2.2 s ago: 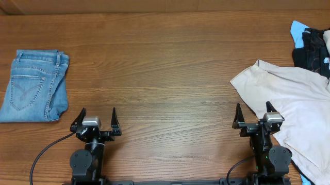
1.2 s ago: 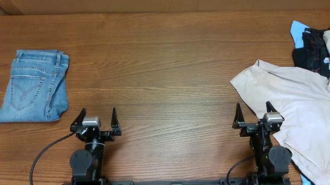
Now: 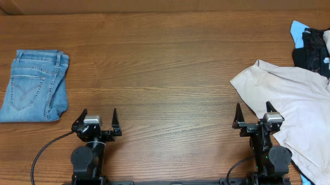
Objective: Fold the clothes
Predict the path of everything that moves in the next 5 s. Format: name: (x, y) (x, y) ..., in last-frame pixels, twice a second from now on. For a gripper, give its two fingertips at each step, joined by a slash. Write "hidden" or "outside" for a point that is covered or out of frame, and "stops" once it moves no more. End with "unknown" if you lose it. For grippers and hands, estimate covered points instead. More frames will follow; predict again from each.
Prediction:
beige shorts: (298, 106) (298, 106) (298, 106) (298, 106) (298, 106) (298, 106) (298, 106) (298, 106) (298, 106) (278, 86) (268, 79)
robot's left gripper: (88, 110)/(115, 109) (88, 110)/(115, 110) (88, 110)/(115, 110) (88, 110)/(115, 110) (86, 111)/(113, 110) (80, 101)/(110, 99) (86, 93)/(114, 91) (86, 93)/(114, 90) (87, 94)/(114, 90) (85, 88)/(113, 84) (84, 82)/(112, 78)
robot's right gripper: (238, 104)/(266, 102) (238, 104)/(266, 102) (238, 104)/(266, 102) (238, 104)/(266, 102) (240, 103)/(266, 103) (247, 77)/(275, 81) (232, 75)/(256, 79) (229, 89)/(251, 89) (240, 86)/(240, 86) (220, 25)/(220, 25) (208, 39)/(236, 37)

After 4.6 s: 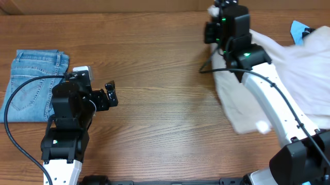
beige shorts: (273, 81) (266, 79) (264, 78) (263, 78) (235, 80) (197, 83) (197, 83) (197, 83) (189, 77) (155, 70) (146, 70)
robot's left gripper: (85, 85)/(113, 82) (85, 82)/(113, 79) (93, 83)/(118, 79) (94, 84)/(119, 80) (93, 83)/(119, 78) (100, 92)/(124, 87) (115, 107)/(136, 100) (124, 95)/(134, 92) (125, 86)/(125, 86) (69, 48)/(91, 40) (104, 97)/(126, 88)
robot's right gripper: (206, 18)/(212, 17) (219, 53)/(247, 52) (207, 107)/(230, 106) (220, 113)/(223, 113) (154, 85)/(166, 78) (175, 81)/(199, 74) (207, 78)/(234, 77) (209, 78)/(235, 77) (209, 78)/(235, 77) (209, 79)/(235, 79) (212, 78)/(238, 78)

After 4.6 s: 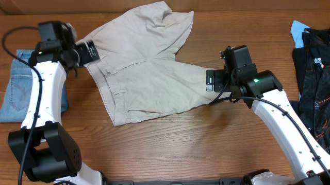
beige shorts: (147, 69) (146, 70) (146, 71) (139, 80) (135, 85) (135, 85) (136, 84) stops
robot's left gripper: (74, 61)/(97, 52) (111, 105)/(133, 98) (122, 120)/(131, 117) (99, 135)/(99, 135) (94, 135)/(95, 134) stops
robot's right gripper: (209, 79)/(235, 79) (215, 77)/(241, 78) (218, 77)/(244, 78) (216, 83)/(241, 85) (198, 108)/(218, 111) (197, 111)/(209, 112) (201, 114)/(208, 116) (219, 88)/(222, 89) (220, 106)/(231, 109) (200, 132)/(209, 134) (212, 136)/(213, 136)

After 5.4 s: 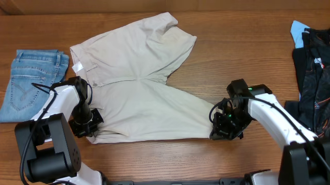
beige shorts: (138, 84) (135, 89) (135, 89) (135, 89) (135, 89) (135, 89) (135, 89) (135, 88) (137, 87) (152, 95) (153, 97)
robot's left gripper: (93, 137)/(93, 137) (83, 135)/(83, 135) (84, 133)/(85, 133) (84, 132)/(85, 132) (84, 132)/(85, 132) (84, 132)/(84, 132) (83, 132)/(85, 132) (83, 132)/(85, 132) (84, 132)/(85, 131) (87, 130)/(88, 129) (86, 122)/(88, 122)
robot's right gripper: (212, 139)/(214, 139) (202, 104)/(217, 107) (191, 60)/(208, 63) (186, 51)/(201, 53) (188, 47)/(195, 48) (212, 55)/(216, 57) (193, 44)/(206, 46) (188, 46)/(194, 48) (206, 57)/(206, 57) (223, 57)/(226, 58) (233, 69)/(240, 72)

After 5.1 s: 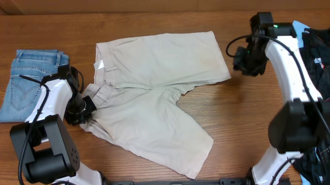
beige shorts: (153, 97) (153, 97) (153, 97) (153, 97) (153, 97) (153, 97) (154, 95) (159, 86) (161, 82) stops
robot's left gripper: (87, 122)/(88, 121) (87, 122)/(89, 121) (87, 123)/(89, 122) (87, 123)/(89, 122) (87, 125)/(90, 124) (88, 125)/(91, 124) (92, 123)/(92, 123) (100, 107)/(100, 107) (100, 109)/(101, 109) (100, 110)/(101, 110) (102, 120)/(103, 120)
robot's right gripper: (234, 71)/(242, 74) (217, 104)/(227, 107) (200, 169)/(213, 172) (187, 170)/(204, 174) (191, 160)/(208, 168) (192, 152)/(207, 159) (203, 146)/(203, 146) (220, 106)/(231, 111) (213, 130)/(225, 135) (216, 130)/(217, 130) (223, 121)/(223, 121)

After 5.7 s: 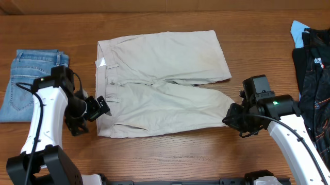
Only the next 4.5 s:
beige shorts: (160, 83) (160, 83) (159, 85) (154, 93) (152, 89) (149, 88) (146, 88) (146, 88) (146, 88) (156, 89)
robot's left gripper: (89, 131)/(110, 114) (104, 138)/(113, 129) (96, 120)/(96, 120) (82, 127)/(82, 127) (82, 109)/(82, 108) (84, 104)/(84, 104) (65, 116)/(82, 95) (62, 105)/(80, 85) (69, 115)/(90, 96) (80, 110)/(102, 95)
robot's right gripper: (229, 123)/(229, 123) (229, 123)/(230, 123) (233, 121)/(233, 121) (235, 91)/(235, 91) (214, 58)/(214, 58) (206, 53)/(206, 53) (201, 51)/(209, 51) (205, 72)/(216, 72) (201, 82)/(202, 82) (234, 97)/(234, 97)

